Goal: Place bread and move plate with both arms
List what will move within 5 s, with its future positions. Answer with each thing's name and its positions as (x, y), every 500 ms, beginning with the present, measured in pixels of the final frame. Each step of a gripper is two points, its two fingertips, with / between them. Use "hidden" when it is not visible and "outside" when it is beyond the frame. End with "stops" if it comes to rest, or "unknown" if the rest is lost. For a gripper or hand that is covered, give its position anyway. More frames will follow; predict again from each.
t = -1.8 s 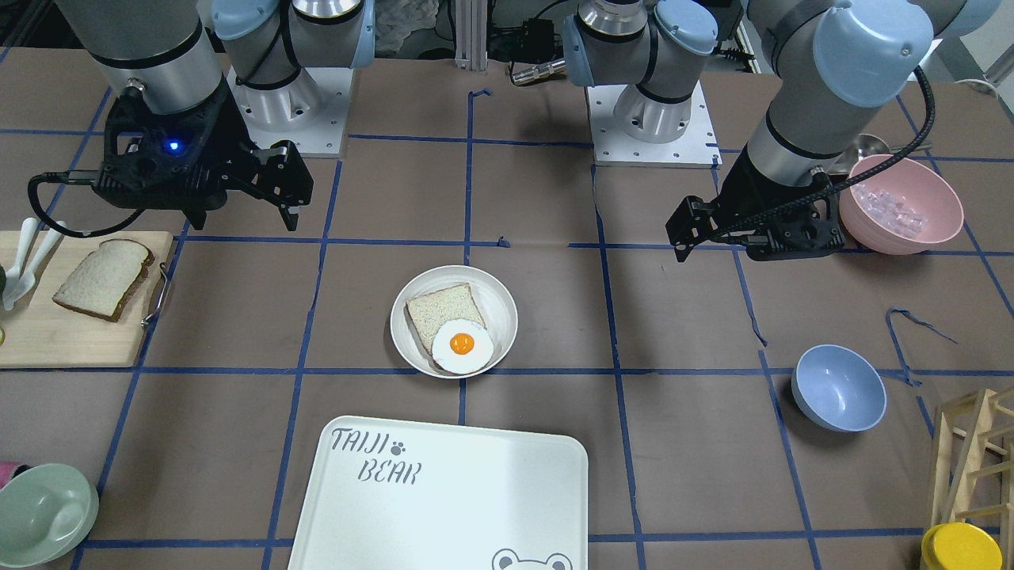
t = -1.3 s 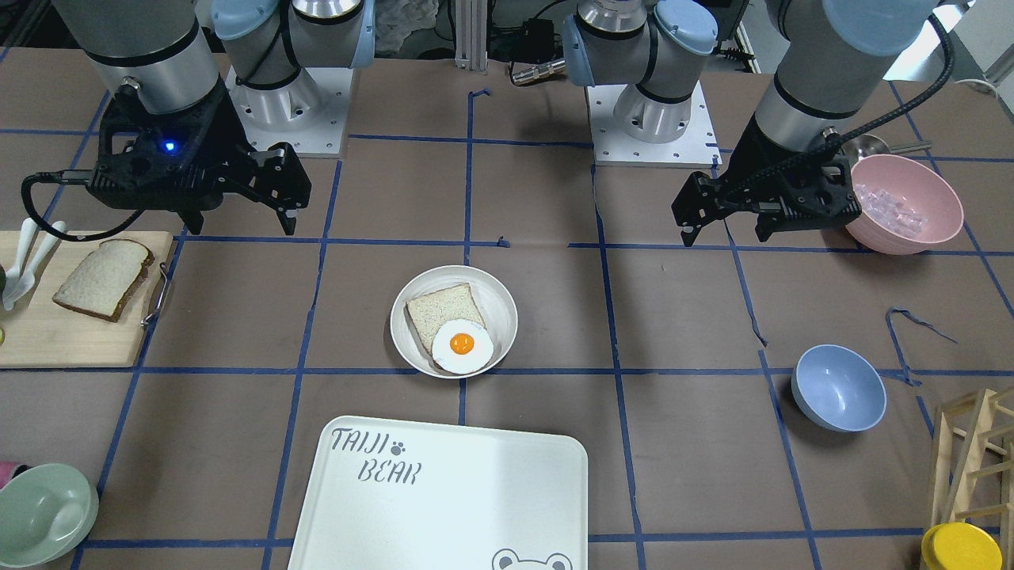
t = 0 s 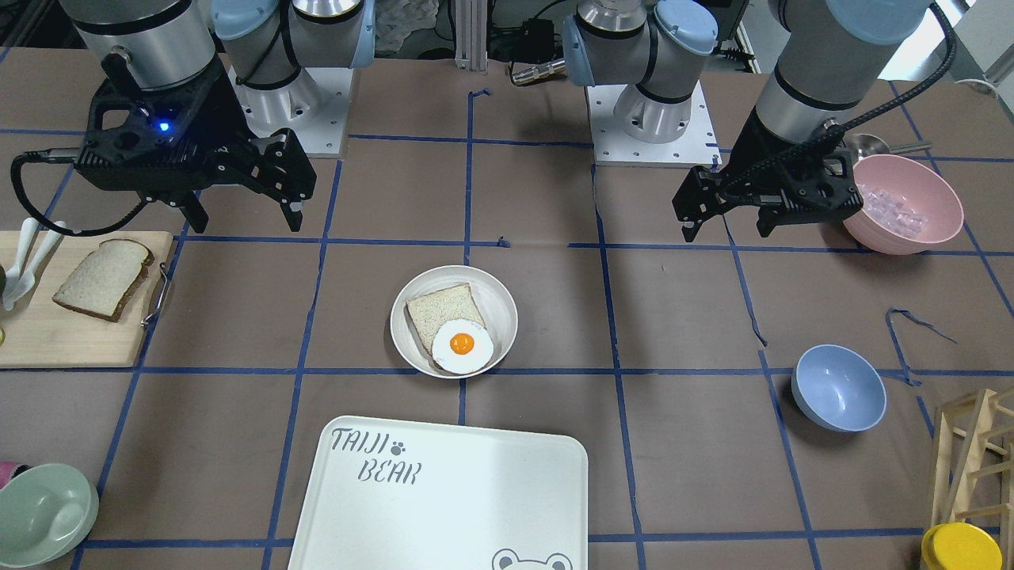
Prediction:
robot's right gripper: (294, 224)/(207, 225) (293, 217)/(208, 218) (267, 220)/(179, 215) (239, 226)/(150, 223) (159, 260)/(95, 253) (146, 275)/(103, 265) (139, 281)/(106, 271) (142, 286)/(111, 276) (134, 282)/(119, 277) (124, 275)/(119, 274) (114, 253)/(113, 253)

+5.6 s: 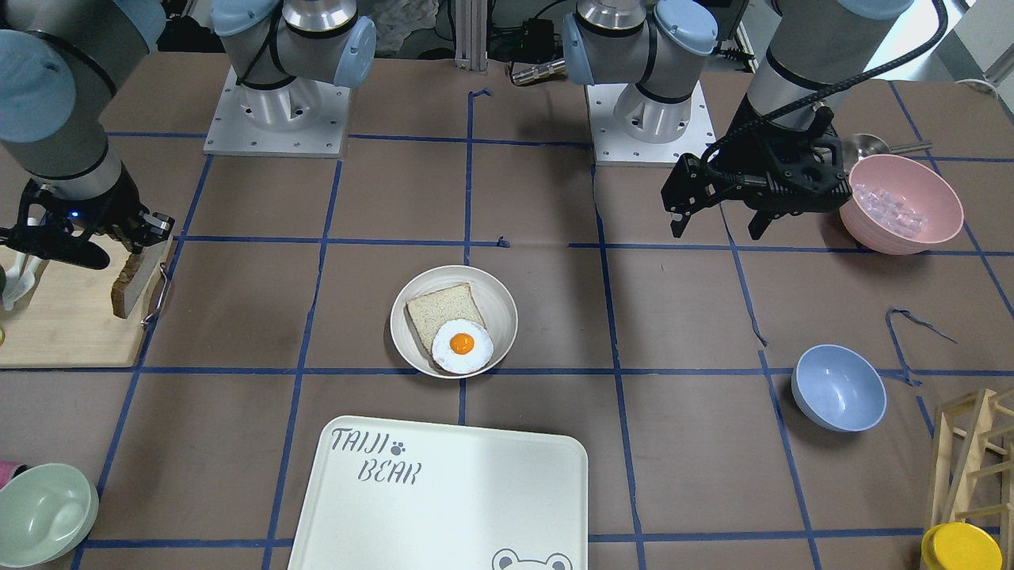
bread slice with dark crust: (136, 277) (247, 301) (358, 325) (418, 339) (433, 335) (464, 323) stops
robot's left gripper: (748, 234)/(678, 232) (749, 233)/(678, 231) (746, 232)/(677, 230) (746, 233)/(676, 231) (746, 239)/(677, 237) (748, 239)/(679, 238) (746, 245)/(678, 244) (703, 285)/(640, 287) (628, 338)/(571, 335) (582, 356)/(542, 349) (552, 359)/(510, 349)
robot's right gripper: (141, 247)/(141, 247) (294, 253)/(294, 253) (425, 281)/(425, 281) (426, 301)/(426, 301) (449, 290)/(449, 290) (497, 282)/(462, 279) (404, 262)/(334, 260) (313, 198)/(233, 193) (290, 207)/(206, 205) stops

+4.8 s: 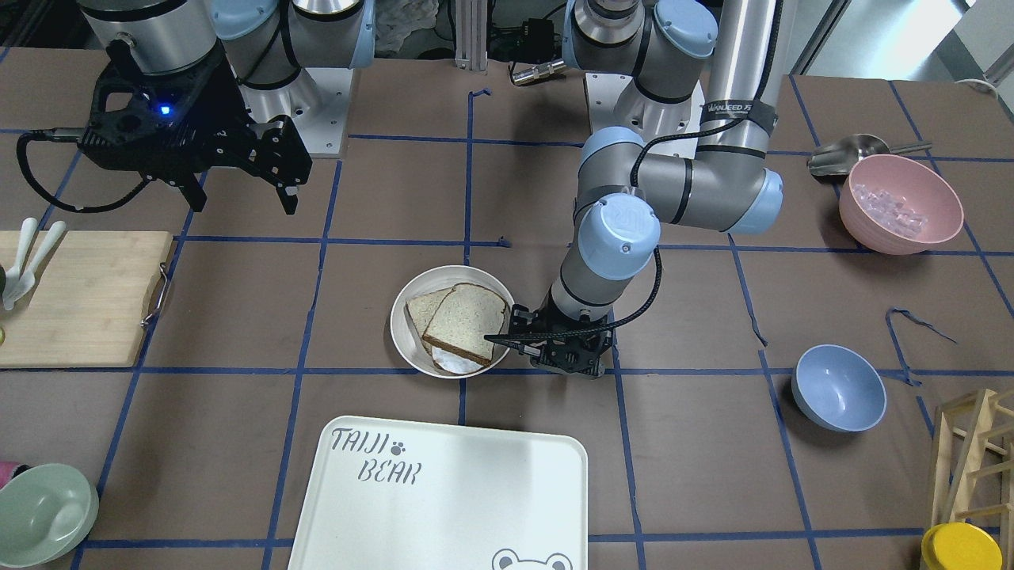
bread slice with dark crust: (464, 323) (465, 323) (466, 323) (467, 324) (464, 328) (460, 335) (456, 346) (452, 383) (447, 444) (442, 505) (438, 501)
round white plate: (453, 321) (454, 321) (455, 321) (456, 322) (456, 325) (453, 334) (452, 345) (448, 381) (440, 441) (433, 501) (427, 502)
pale bread slice: (445, 317) (446, 317) (447, 318) (448, 319) (448, 322) (445, 330) (442, 340) (436, 377) (428, 437) (420, 497) (415, 499)
fried egg: (461, 345) (462, 346) (462, 346) (462, 348) (461, 352) (458, 360) (456, 375) (451, 415) (445, 478) (439, 541) (438, 540)
robot's left gripper: (565, 360)/(525, 352) (544, 359)/(504, 348) (541, 353)/(502, 343) (531, 346)/(509, 340) (514, 345)/(509, 343) (511, 349)/(508, 349) (518, 357)/(516, 356) (524, 381)/(521, 380) (526, 454)/(523, 453) (508, 519)/(505, 518) (499, 520)/(494, 518)
robot's right gripper: (289, 207)/(206, 205) (289, 208)/(206, 205) (292, 207)/(208, 205) (291, 207)/(208, 205) (290, 207)/(207, 204) (290, 207)/(207, 204) (275, 212)/(191, 208) (269, 217)/(186, 214) stops

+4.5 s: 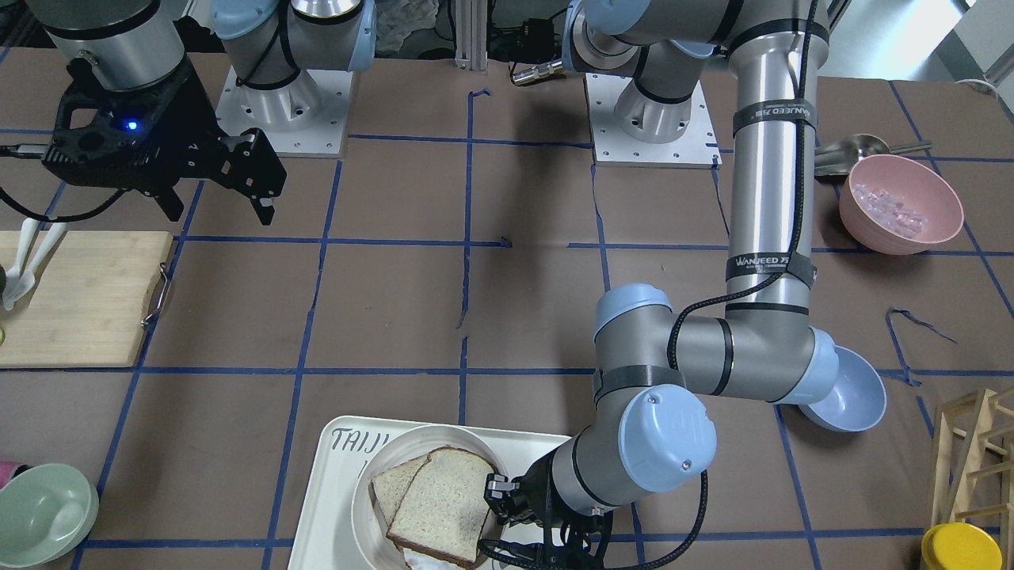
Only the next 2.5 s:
robot's left gripper: (508, 519)/(505, 518) (499, 520)/(493, 518) (542, 512)/(484, 500) (650, 474)/(582, 469) (719, 370)/(647, 370) (732, 286)/(663, 292)

